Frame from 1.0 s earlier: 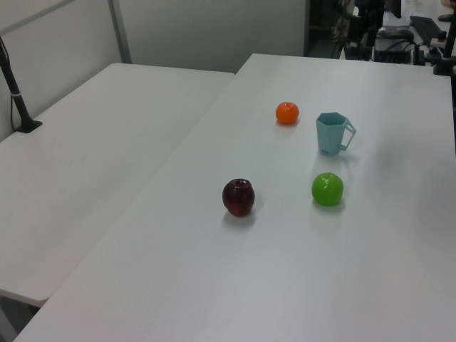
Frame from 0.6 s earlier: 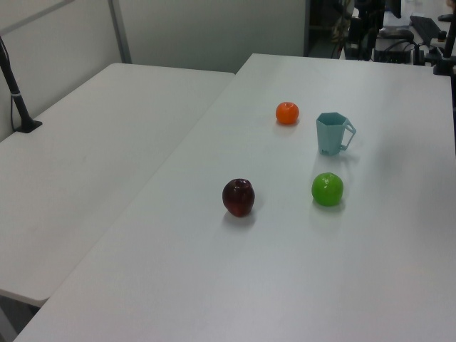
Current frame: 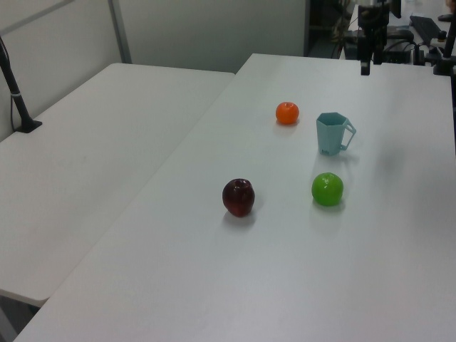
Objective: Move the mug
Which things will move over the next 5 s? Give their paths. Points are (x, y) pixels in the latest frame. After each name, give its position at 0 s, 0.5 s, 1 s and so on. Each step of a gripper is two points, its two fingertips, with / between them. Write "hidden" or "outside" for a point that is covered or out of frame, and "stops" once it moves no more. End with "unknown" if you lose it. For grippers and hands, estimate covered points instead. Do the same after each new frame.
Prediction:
teal hexagonal mug: (333, 133) (333, 133) (333, 133) (333, 133) (333, 133) (329, 135) (329, 135) (327, 120) (329, 90) (333, 79) (335, 88)
gripper: (378, 65)/(366, 75) (372, 100)/(363, 112) (362, 112)/(354, 125) (356, 126)/(349, 141) (353, 137)/(349, 147) (352, 142)/(350, 147) (352, 142)/(350, 146) (349, 131)/(347, 134) (350, 98)/(347, 101) (355, 88)/(352, 91) (356, 99)/(353, 102)

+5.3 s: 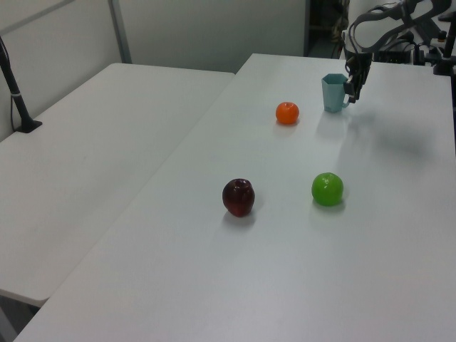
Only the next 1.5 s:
gripper: (356, 100)/(353, 103) (358, 99)/(352, 105) (360, 91)/(348, 104) (363, 54)/(350, 66)

